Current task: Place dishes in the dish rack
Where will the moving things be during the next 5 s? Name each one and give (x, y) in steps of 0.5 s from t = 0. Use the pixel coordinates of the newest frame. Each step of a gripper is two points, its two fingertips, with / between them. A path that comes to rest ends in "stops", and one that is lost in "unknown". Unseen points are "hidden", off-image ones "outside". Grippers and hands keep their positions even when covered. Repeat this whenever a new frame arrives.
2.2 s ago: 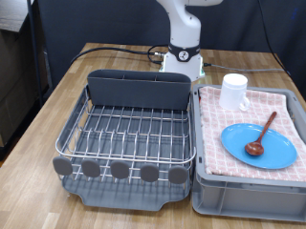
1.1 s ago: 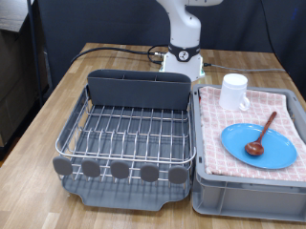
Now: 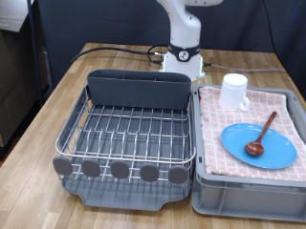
brown wooden spoon: (261, 136) (261, 136) (261, 136) (261, 136) (261, 136) (261, 136) (261, 136) (261, 136) (262, 136) (265, 136) (268, 128)
gripper: outside (251, 29)/(289, 35) (251, 52)/(289, 57) (260, 75)/(297, 82) (261, 98)/(297, 105) (254, 115)/(288, 123) (250, 122)/(283, 132) (248, 127)/(280, 136) (255, 133)/(271, 137) (263, 134)/(267, 135) (266, 127)/(270, 128)

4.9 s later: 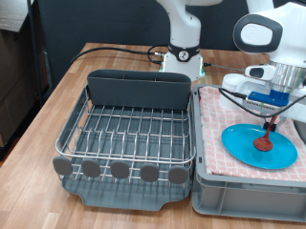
brown wooden spoon: (268, 131) (269, 114) (262, 97) (235, 92) (221, 82) (208, 71) (193, 60) (184, 53) (180, 52) (176, 54) (174, 55)
gripper: (266, 129)/(269, 130) (267, 113)/(270, 114) (259, 99)/(263, 100) (238, 93)/(241, 94) (220, 79)/(222, 80) (212, 74)/(214, 75) (196, 61)/(196, 63) (187, 54)/(188, 56) (183, 54)/(184, 56) (179, 55)/(179, 56) (177, 56)/(178, 57)

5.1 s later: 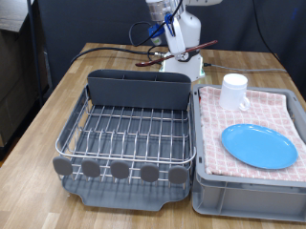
brown wooden spoon: (173, 56) (174, 54) (173, 56) (170, 60) (165, 64) (157, 72) (153, 80) stops
gripper: (177, 57)/(178, 58) (178, 56)/(178, 57) (179, 55)/(179, 56) (174, 61)/(174, 62) (167, 66)/(167, 67) (160, 70)/(160, 71) (158, 69)/(157, 77) (157, 69)/(156, 82) (159, 67)/(157, 80) (160, 56)/(158, 69) (160, 52)/(169, 66)

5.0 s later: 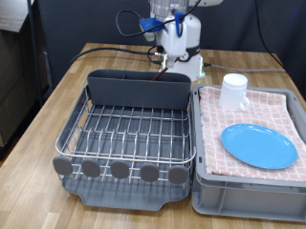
gripper: (160, 52)/(169, 66) (173, 52)/(194, 65) (183, 54)/(208, 65) (210, 51)/(239, 63) (223, 53)/(252, 64) (225, 74)/(255, 81) (221, 89)/(250, 95) (225, 91)/(255, 94) (225, 99)/(255, 101) (226, 106)/(255, 108) (225, 113)/(254, 114)

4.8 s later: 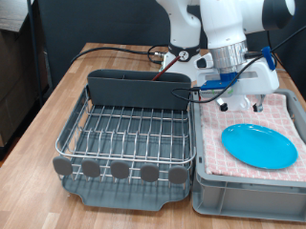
blue plate: (260, 146) (260, 146) (260, 146) (260, 146) (262, 148) (267, 150) (269, 151) (263, 149) (254, 142) (247, 131) (246, 117)
gripper: (226, 110)/(255, 111) (223, 116)/(251, 119) (223, 122)/(251, 125) (224, 127)/(253, 130) (228, 129)/(250, 131) (236, 130)/(241, 131) (238, 131)/(238, 131) (232, 128)/(233, 128) (226, 117)/(227, 117) (221, 106)/(221, 106) (218, 88)/(219, 88)

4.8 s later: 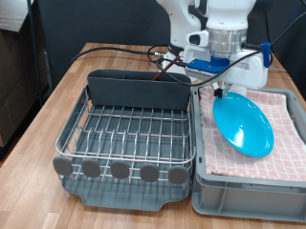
blue plate: (243, 125) (249, 105) (247, 88) (213, 78) (179, 68) (154, 58) (123, 57) (98, 55) (87, 62) (85, 79) (88, 94)
gripper: (219, 96)/(219, 96) (221, 74)/(221, 74) (235, 57)/(236, 58) (220, 51)/(220, 51) (171, 33)/(171, 34) (140, 21)/(141, 21) (111, 19)/(112, 20) (85, 16)/(86, 16) (76, 24)/(77, 25) (75, 42)/(75, 43) (78, 61)/(79, 62)

